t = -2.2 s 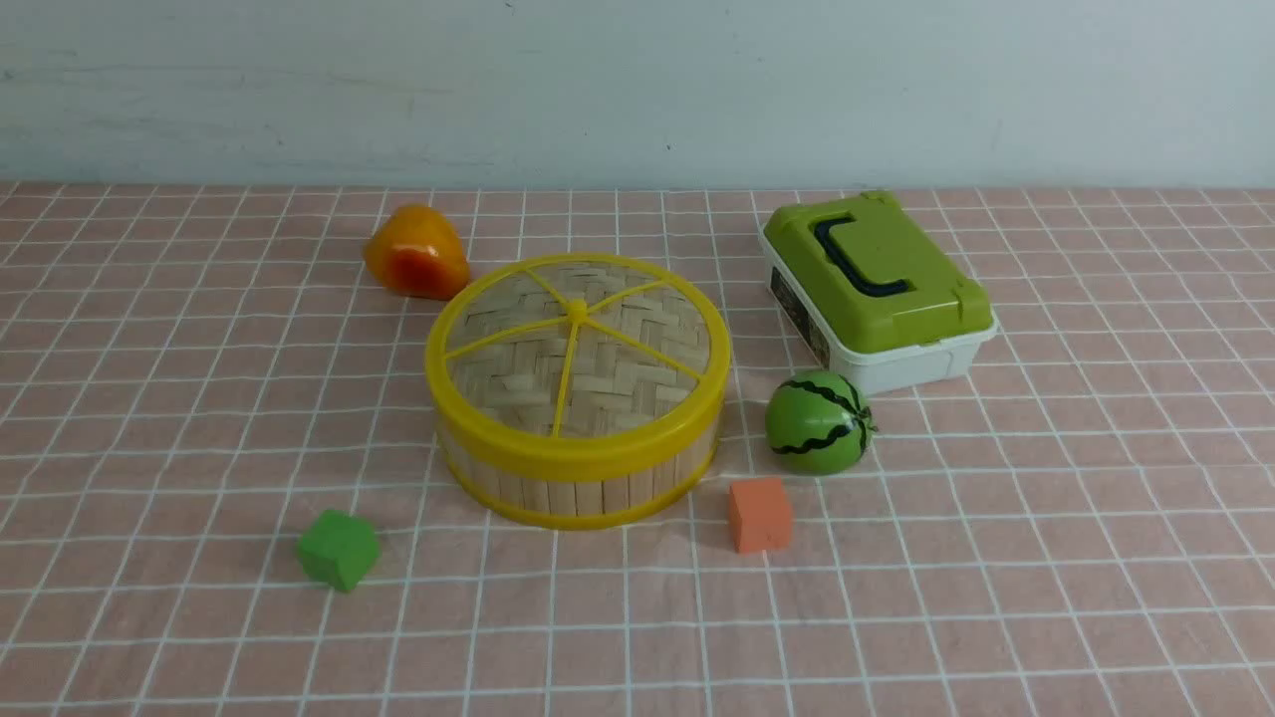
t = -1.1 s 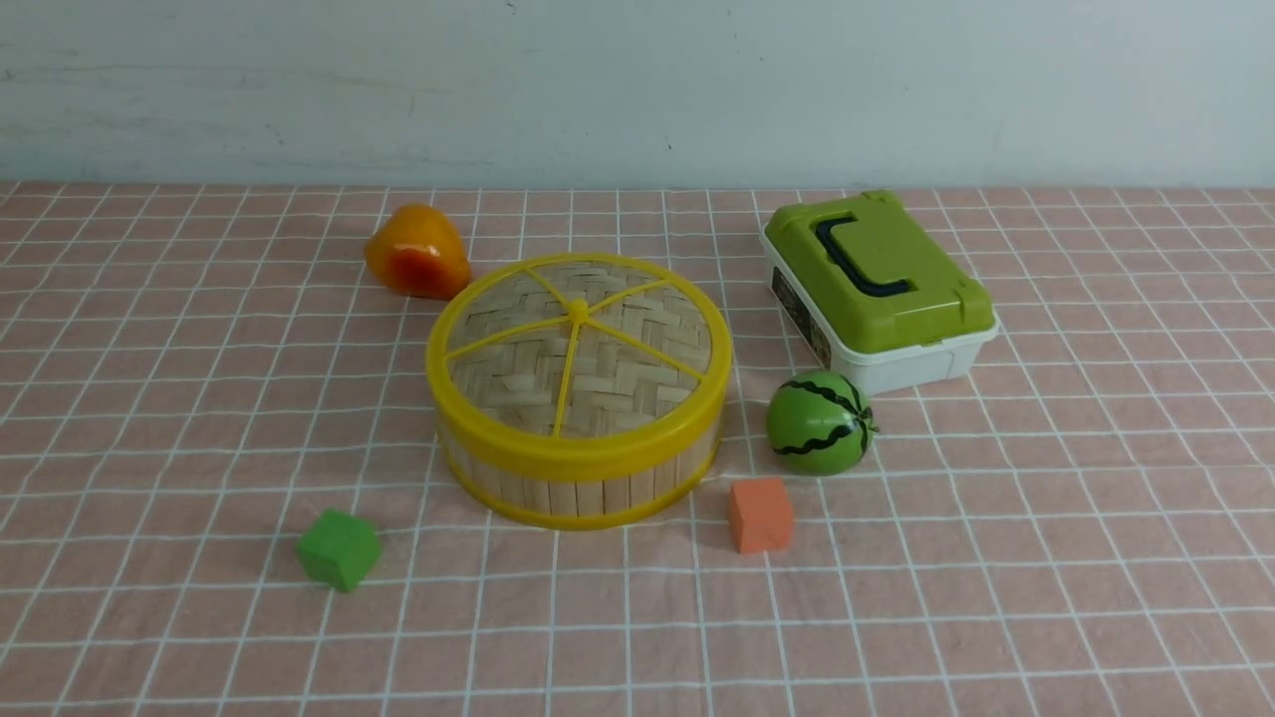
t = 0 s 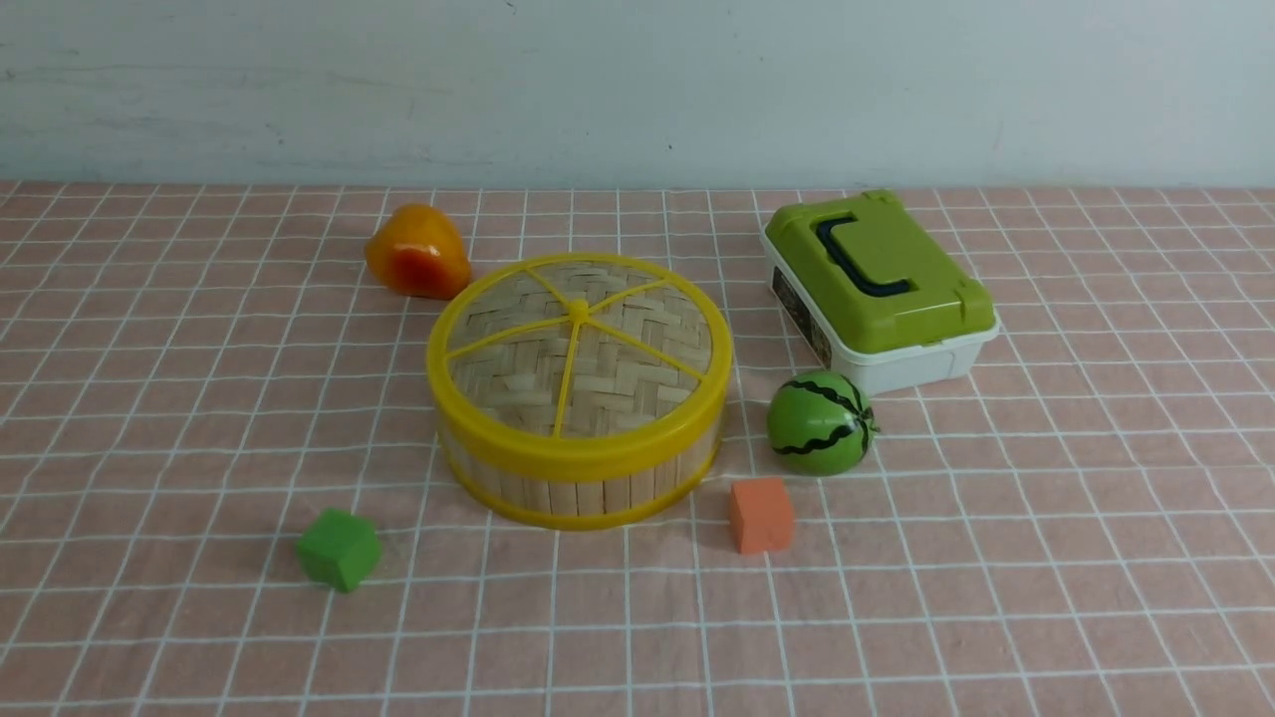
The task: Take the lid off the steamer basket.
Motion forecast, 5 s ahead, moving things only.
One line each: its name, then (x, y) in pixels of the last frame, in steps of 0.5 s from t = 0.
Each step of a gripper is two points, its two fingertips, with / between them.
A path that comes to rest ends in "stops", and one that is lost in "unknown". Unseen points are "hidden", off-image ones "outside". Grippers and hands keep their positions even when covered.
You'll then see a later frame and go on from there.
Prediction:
yellow-rimmed woven bamboo steamer lid: (580, 356) (580, 356) (580, 356) (580, 356) (580, 356) (580, 356) (515, 354) (407, 349) (298, 344) (267, 363) (287, 398)
robot's left gripper: outside (187, 280)/(187, 280) (556, 300)/(556, 300) (582, 270)/(600, 274) (564, 291)/(611, 304) (568, 297)/(610, 309) (574, 313)/(590, 318) (555, 103)/(574, 107) (212, 135)/(232, 135) (273, 364)/(289, 363) (227, 291)/(277, 286)

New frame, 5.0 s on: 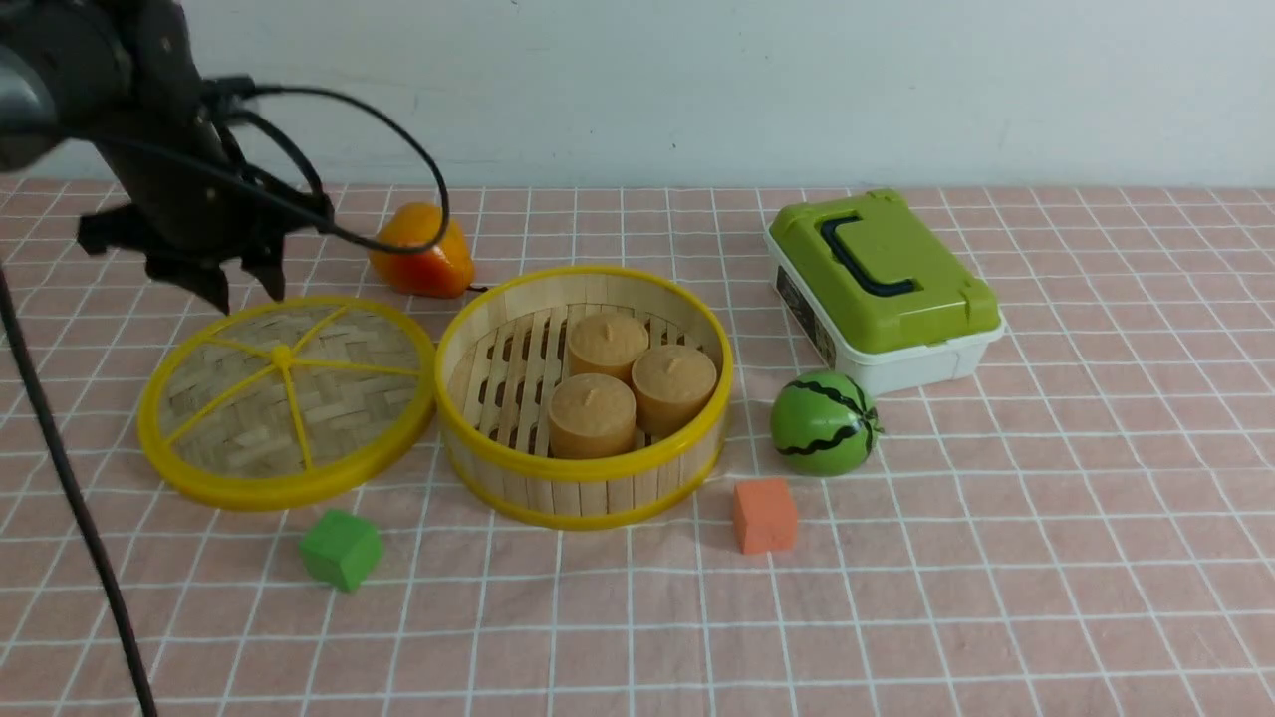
robot's left gripper: (227, 291)/(277, 286) outside (21, 427)/(21, 427) (52, 560)/(52, 560) outside outside stops

